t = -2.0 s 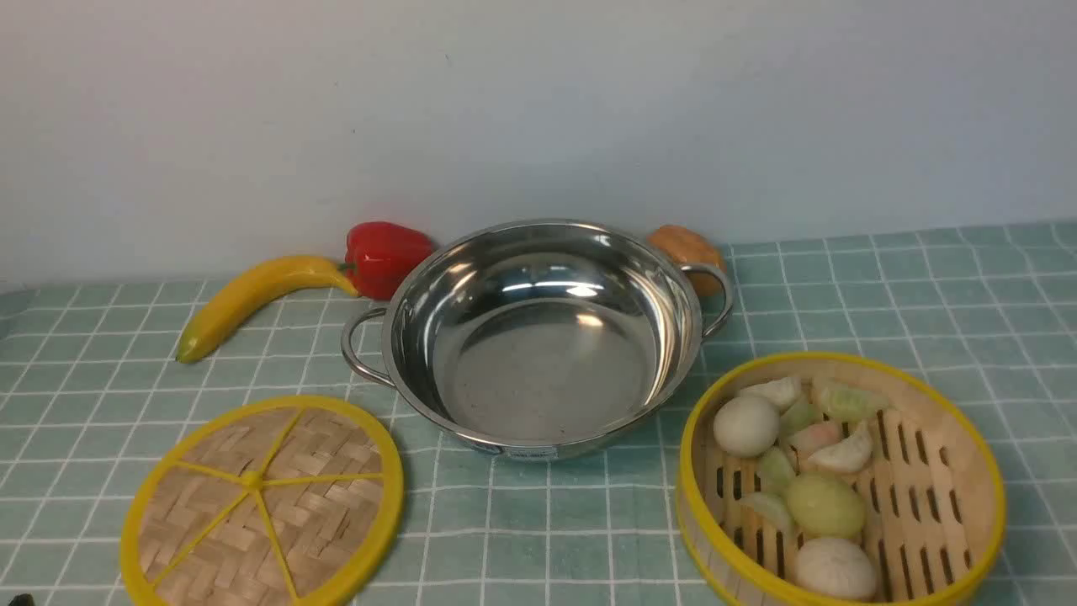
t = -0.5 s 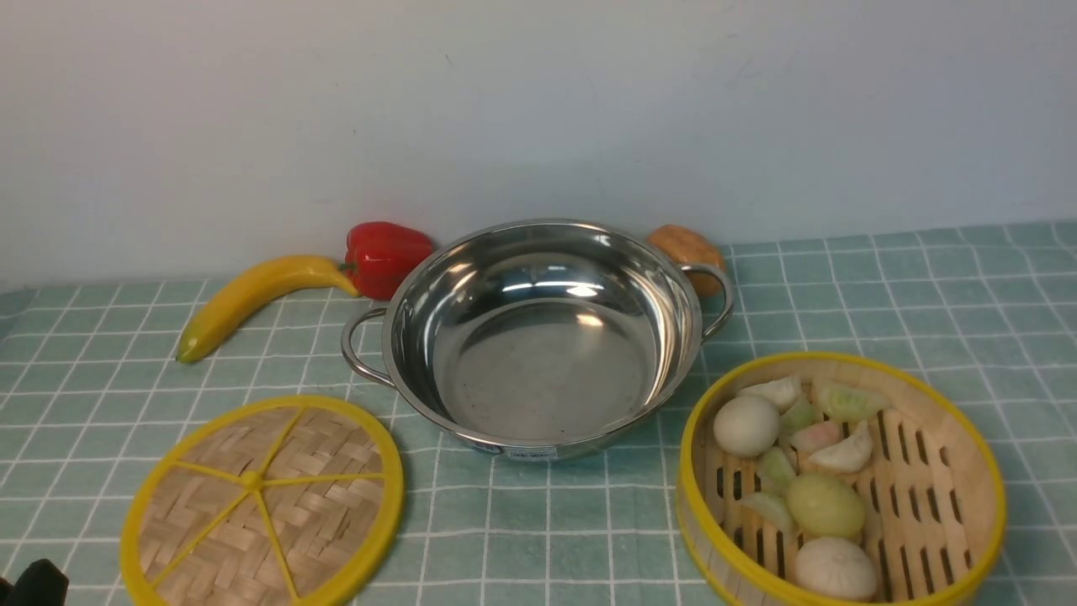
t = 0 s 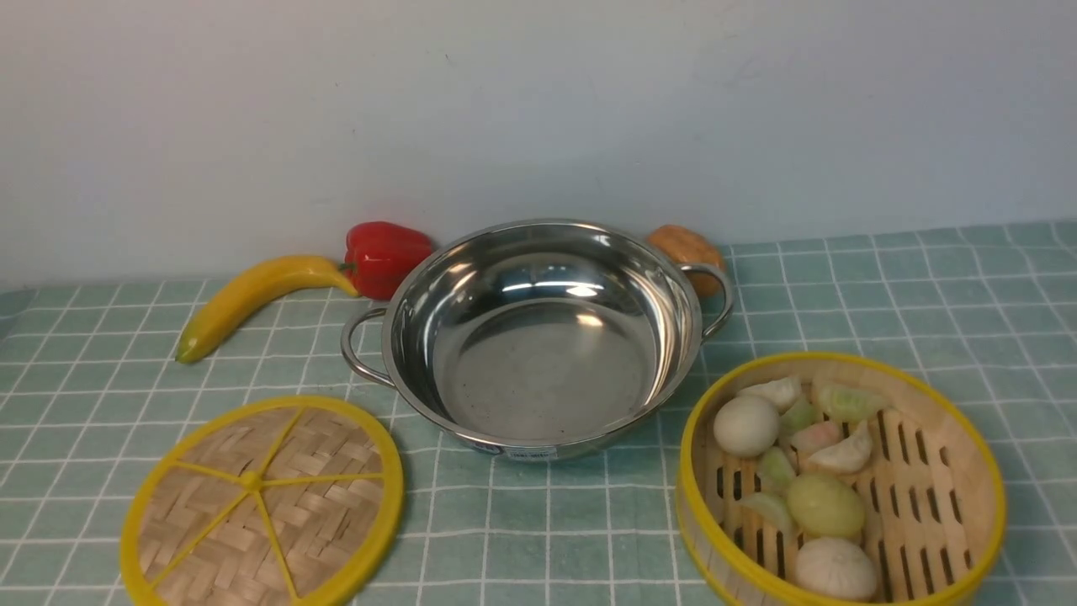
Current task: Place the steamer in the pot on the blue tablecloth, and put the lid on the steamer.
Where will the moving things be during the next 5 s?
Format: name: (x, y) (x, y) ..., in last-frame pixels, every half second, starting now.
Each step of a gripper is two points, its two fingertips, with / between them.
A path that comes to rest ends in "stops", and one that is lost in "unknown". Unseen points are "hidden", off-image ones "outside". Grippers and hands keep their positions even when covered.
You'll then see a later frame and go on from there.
yellow-rimmed bamboo steamer with dumplings: (841, 486) (841, 486) (841, 486) (841, 486) (841, 486) (866, 508) (792, 395) (693, 247) (522, 271) (540, 327) (540, 330)
robot's left gripper: outside outside outside (29, 583)/(82, 577) (64, 577)/(113, 575) (67, 567)/(116, 565) (67, 566)/(116, 565) (67, 566)/(116, 565) (67, 558)/(115, 557) (67, 556)/(116, 555) (82, 486)/(129, 486)
robot's right gripper: outside outside outside (1057, 396)/outside (990, 469)/(1028, 471) (998, 497)/(1011, 498) (1075, 484)/outside (835, 204)/(848, 203) (637, 231)/(648, 230) (647, 293)/(656, 292) (633, 289)/(659, 285)

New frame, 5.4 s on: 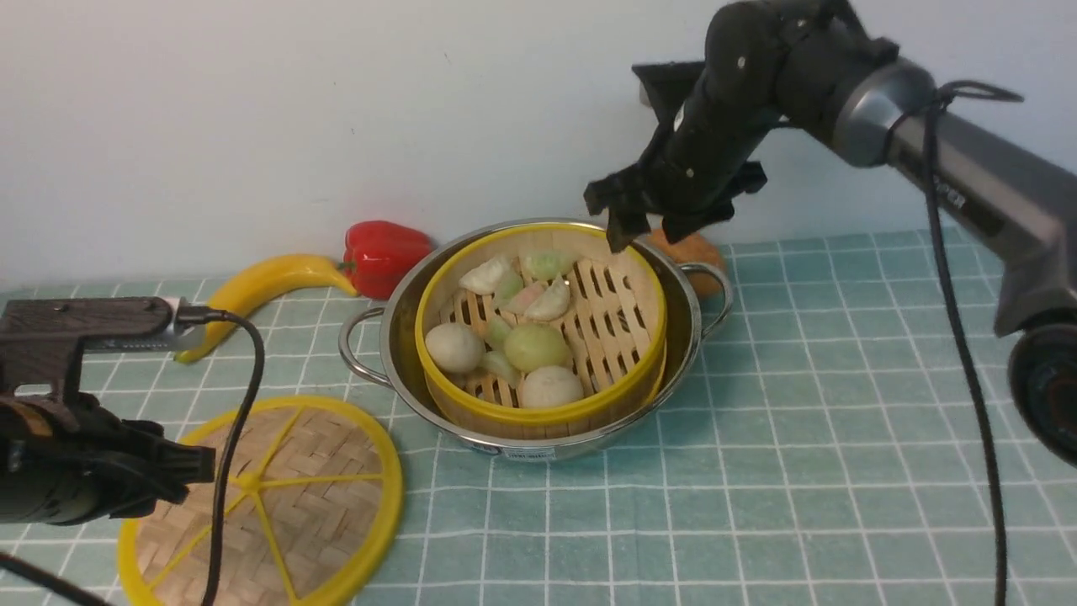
yellow-rimmed woven bamboo lid: (262, 508) (262, 508) (256, 508) (121, 424) (260, 388) (399, 351) (538, 315) stops
robot's left gripper: (126, 471)/(169, 470) (215, 446)/(251, 442) (239, 484)/(260, 482) (105, 375)/(126, 375) (498, 217)/(514, 223) (529, 262)/(544, 268) (530, 274)/(545, 280) (523, 269)/(545, 278) (512, 252)/(545, 266) outside outside
robot's right gripper: (615, 243)/(667, 237) outside outside outside outside outside outside outside outside outside outside

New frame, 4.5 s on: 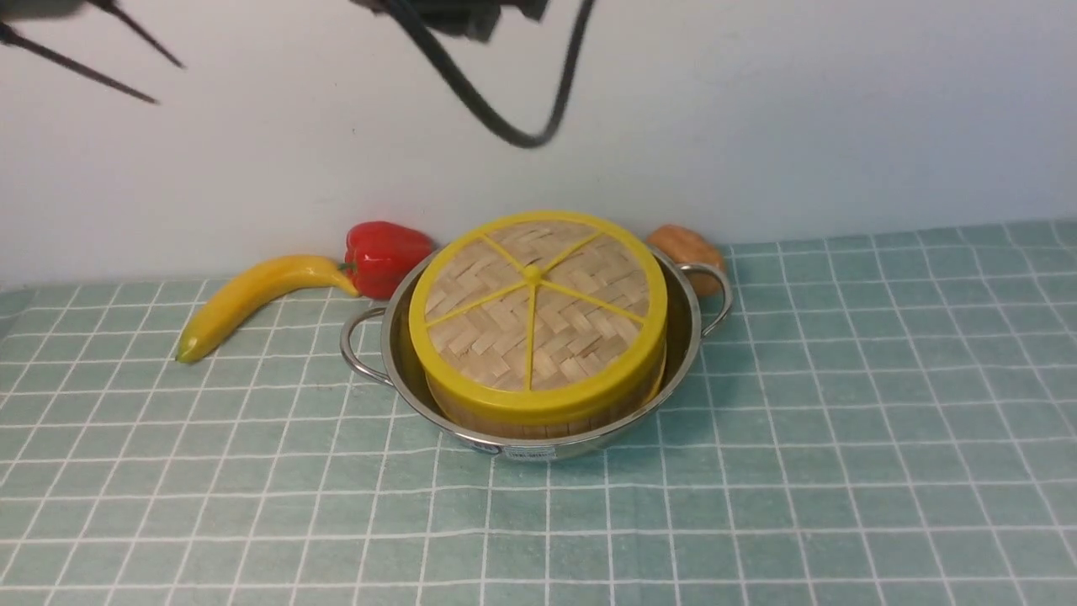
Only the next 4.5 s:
robot's left gripper: outside outside (219, 328)/(219, 328) (288, 377)/(290, 378) outside outside outside outside stops

